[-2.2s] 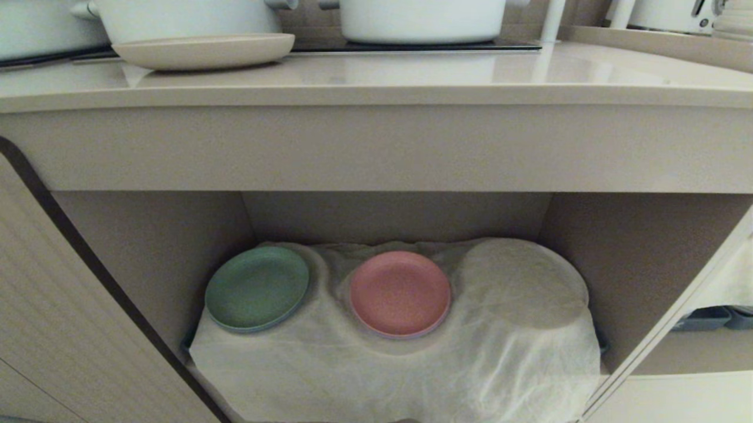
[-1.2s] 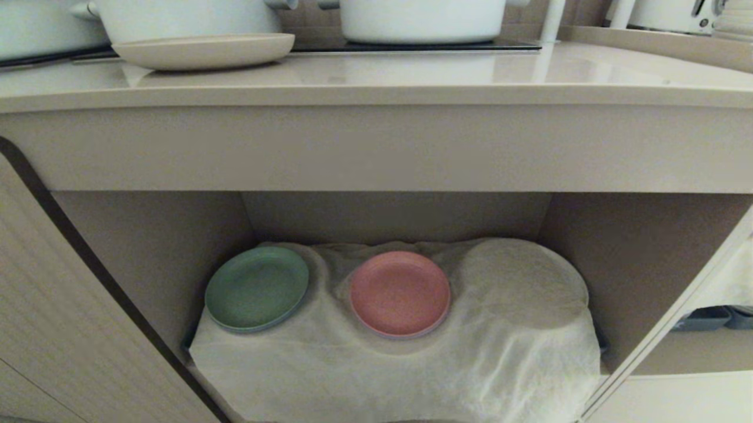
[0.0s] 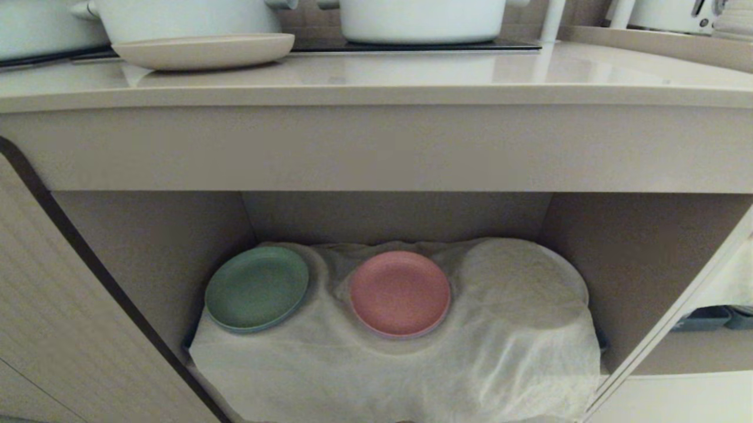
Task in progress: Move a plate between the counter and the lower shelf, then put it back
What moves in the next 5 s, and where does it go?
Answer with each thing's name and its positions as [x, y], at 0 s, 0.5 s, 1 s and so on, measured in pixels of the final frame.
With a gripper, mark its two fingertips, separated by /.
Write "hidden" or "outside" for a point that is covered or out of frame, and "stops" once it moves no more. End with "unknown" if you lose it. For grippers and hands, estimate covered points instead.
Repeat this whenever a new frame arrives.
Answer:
beige plate: [204, 51] [214, 85] [225, 119] [236, 153] [252, 197] [263, 233] [272, 261] [274, 270] [274, 270] [276, 275] [279, 285]

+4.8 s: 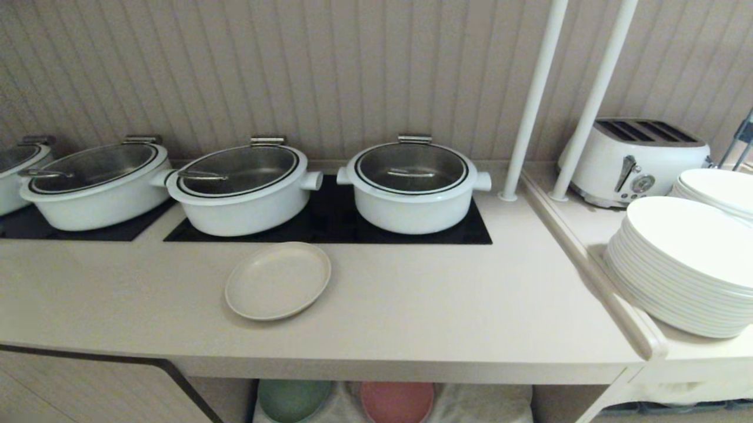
beige plate: [278, 281] [281, 290] [282, 295] [284, 299] stops
robot's left gripper: outside outside outside outside outside outside outside outside outside outside [70, 384]/[72, 384]

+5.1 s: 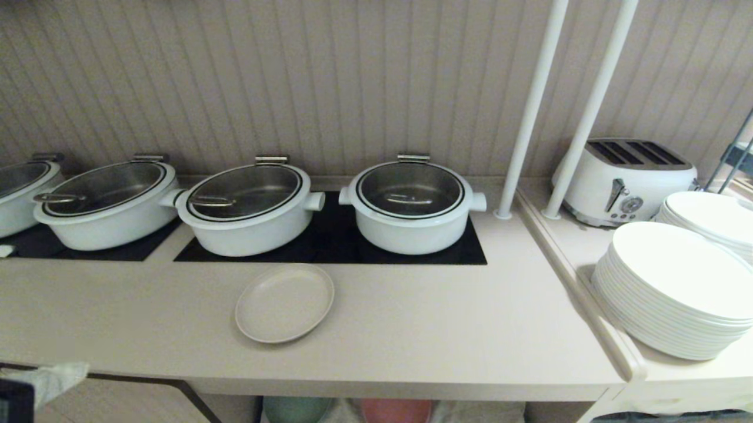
robot's left gripper: [81, 370]/[83, 370] [149, 330]/[151, 331] [177, 302]/[179, 302] [202, 294]/[204, 294] [224, 299]/[225, 299] [236, 296]/[237, 296] [239, 298]/[240, 298] [227, 296]/[256, 294] [219, 295]/[260, 292] [222, 295]/[266, 290] [222, 303]/[268, 296]

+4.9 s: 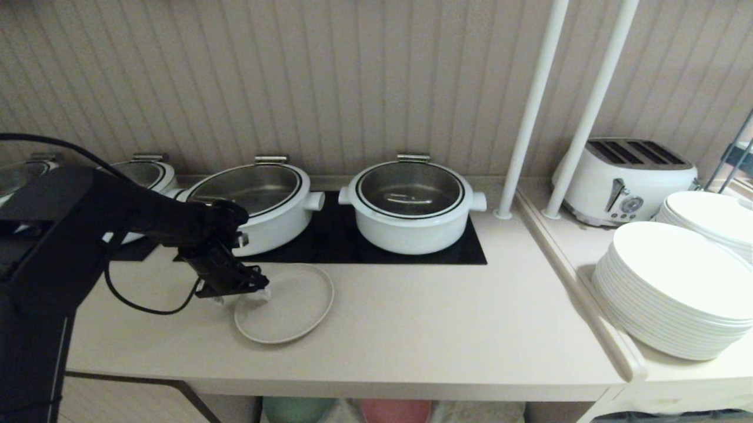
robot's left gripper: [221, 302]/[267, 296] [222, 306]/[269, 299] [233, 306]/[261, 302] [243, 305]/[252, 304] [245, 304]/[253, 303] [245, 302]/[251, 301] [242, 309]/[243, 308] [239, 311]/[241, 311] [243, 312]/[245, 311] [244, 316]/[246, 315] [241, 320]/[243, 319]

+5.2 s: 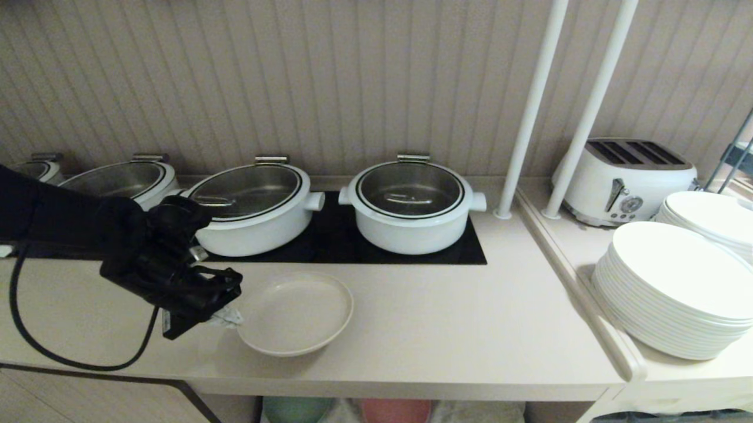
beige plate: [294, 315] [280, 345] [261, 385] [254, 413] [256, 422] hidden hidden hidden hidden hidden hidden
robot's left gripper: [237, 323]/[239, 322] [216, 356]/[218, 355] [188, 403]/[190, 401] outside outside outside stops

